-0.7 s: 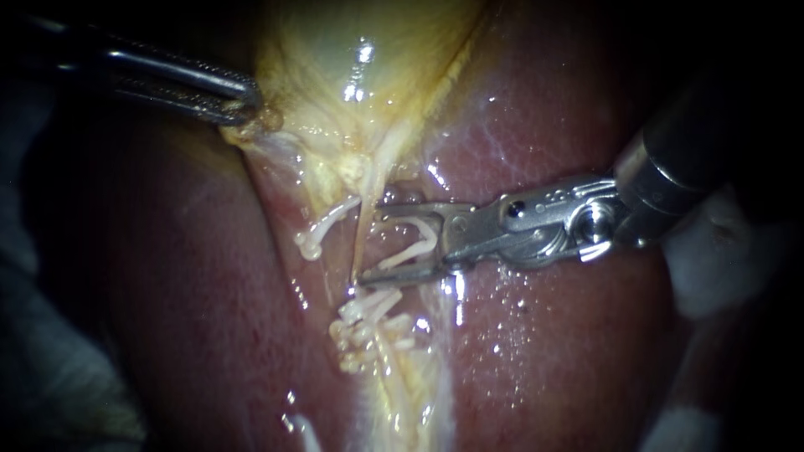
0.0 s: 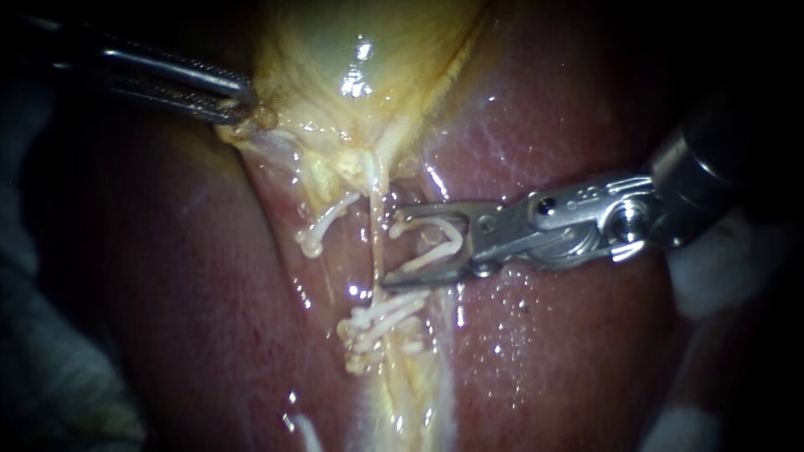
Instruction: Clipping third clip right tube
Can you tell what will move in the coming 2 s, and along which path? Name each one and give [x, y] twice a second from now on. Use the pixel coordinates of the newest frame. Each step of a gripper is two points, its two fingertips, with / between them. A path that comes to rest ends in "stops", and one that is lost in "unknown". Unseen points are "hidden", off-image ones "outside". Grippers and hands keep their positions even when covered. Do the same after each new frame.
white surgical clip: [427, 242] [424, 250] [409, 244] [393, 235] [381, 229]
right gripper: [394, 212]/[381, 282] [388, 221]/[373, 291] [374, 216]/[357, 281] [360, 209]/[341, 269] [349, 203]/[328, 259]

